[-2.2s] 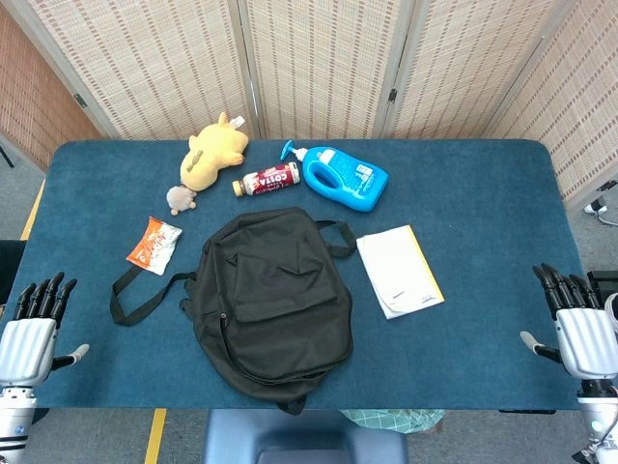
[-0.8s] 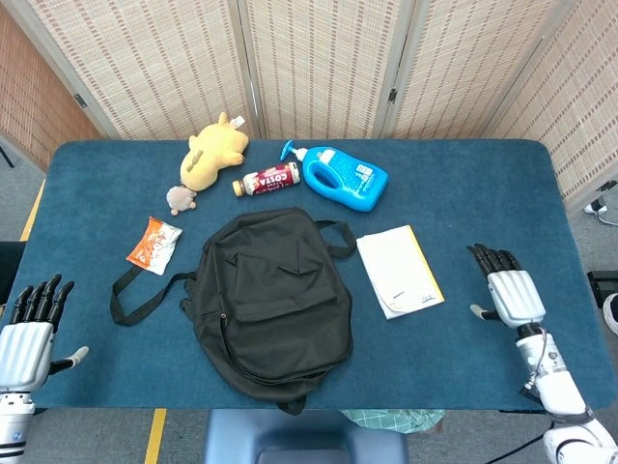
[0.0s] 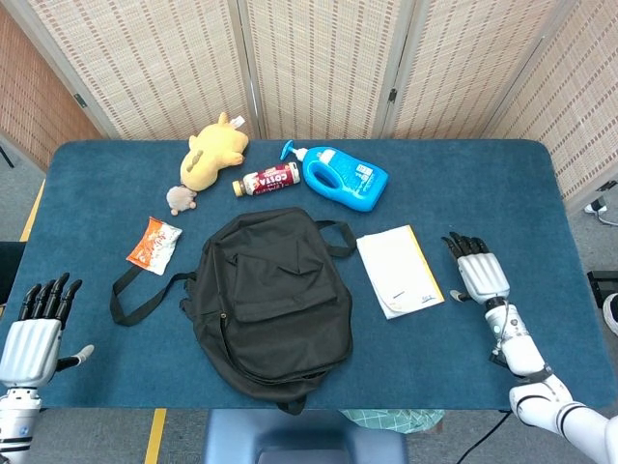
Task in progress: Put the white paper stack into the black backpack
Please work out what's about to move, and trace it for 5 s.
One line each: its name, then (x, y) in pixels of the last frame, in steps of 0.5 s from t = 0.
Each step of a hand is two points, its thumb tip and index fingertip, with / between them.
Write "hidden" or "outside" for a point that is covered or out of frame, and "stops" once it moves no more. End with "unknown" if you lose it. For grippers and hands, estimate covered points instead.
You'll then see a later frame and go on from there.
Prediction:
white paper stack: (400, 272) (390, 270) (387, 282) (387, 282) (387, 282) (387, 282) (381, 278) (374, 272) stops
right robot hand: (451, 292)/(442, 238) (426, 300)/(409, 248) (414, 319)/(388, 270) (413, 307)/(396, 280) (408, 316)/(393, 295) (405, 314)/(389, 294) (399, 308)/(384, 288) (388, 302)/(371, 281) (380, 297)/(362, 274) (383, 294)/(368, 270) (386, 294)/(375, 274)

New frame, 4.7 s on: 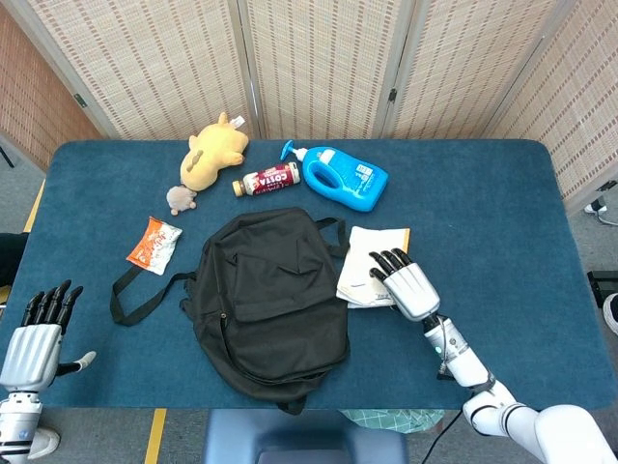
white paper stack: (374, 268) (375, 267) (395, 255) (416, 240) (419, 243) (422, 247) (421, 249) (423, 251) (395, 284) (359, 329) (323, 354)
left robot hand: (95, 353)/(82, 287) (97, 354)/(85, 287) (117, 346)/(99, 281) (151, 337)/(139, 269) (202, 346)/(216, 290) (245, 364)/(276, 313) (263, 371)/(285, 326) (267, 347)/(277, 323) (248, 310)/(254, 288) (232, 275)/(236, 254) (226, 259)/(229, 239)
right robot hand: (383, 295)/(371, 272) (388, 294)/(378, 275) (410, 285)/(403, 267) (437, 278)/(430, 258) (440, 286)/(435, 269) (442, 291)/(436, 275) (442, 292)/(436, 276) (445, 294)/(440, 277) (429, 324)/(421, 311) (398, 360)/(392, 352) (357, 373)/(352, 368)

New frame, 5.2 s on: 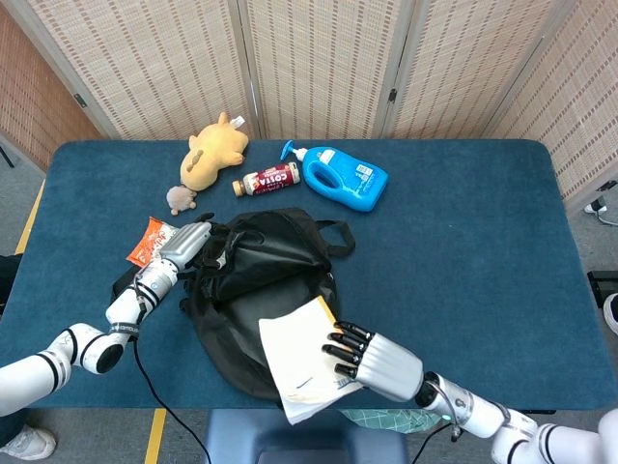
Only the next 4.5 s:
white paper stack: (309, 359) (285, 339) (273, 318) (270, 301) (273, 297) (278, 301) (280, 304) (280, 304) hidden hidden
left robot hand: (224, 257)/(228, 237) (223, 257)/(227, 237) (222, 257)/(226, 237) (221, 258)/(225, 237) (221, 258)/(225, 238) (222, 260)/(226, 239) (225, 269)/(231, 247) (233, 298)/(244, 267) (221, 317)/(235, 269) (162, 307)/(165, 257)
right robot hand: (340, 372)/(335, 368) (309, 350)/(304, 345) (290, 332)/(285, 327) (282, 320)/(278, 313) (285, 317)/(271, 301) (298, 322)/(270, 293) (340, 328)/(309, 295) (393, 328)/(358, 285) (410, 322)/(378, 275) (436, 312)/(419, 260)

